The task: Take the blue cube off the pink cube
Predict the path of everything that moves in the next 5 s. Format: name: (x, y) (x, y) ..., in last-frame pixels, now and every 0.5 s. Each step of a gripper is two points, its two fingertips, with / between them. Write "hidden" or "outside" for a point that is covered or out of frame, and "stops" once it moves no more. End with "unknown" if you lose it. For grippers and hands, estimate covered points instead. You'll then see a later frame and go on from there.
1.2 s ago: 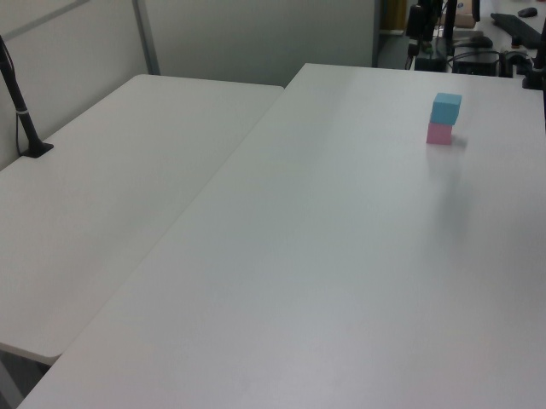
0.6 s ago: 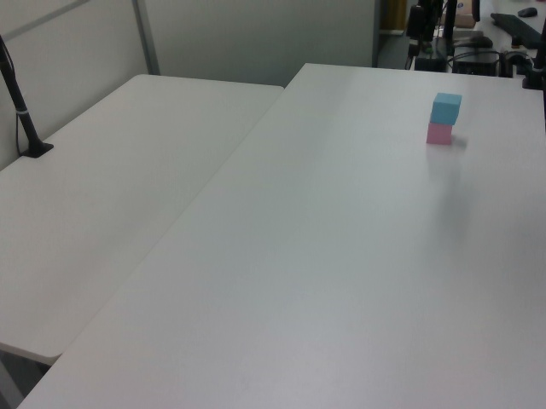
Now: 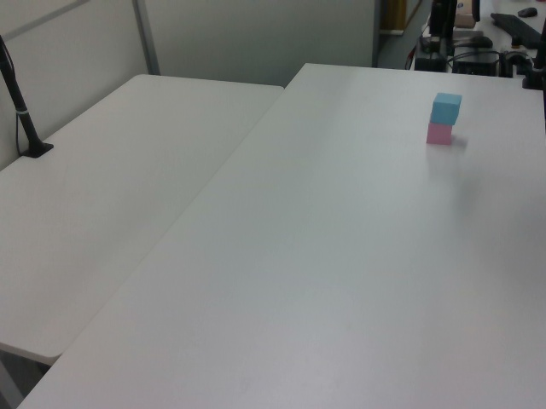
blue cube: (446, 109) (446, 109) (446, 109) (446, 109) (446, 109) (446, 107) (442, 103) (416, 139) (391, 166) (389, 180) (390, 186)
gripper: (438, 38)/(433, 52) (462, 35)/(461, 49) (461, 61)/(457, 76) (458, 80)/(454, 95) (455, 96)/(450, 112) (456, 103)/(453, 113) (450, 94)/(449, 102) (426, 135)/(424, 145) (399, 163)/(395, 174) (398, 169)/(392, 184) (402, 143)/(392, 160)

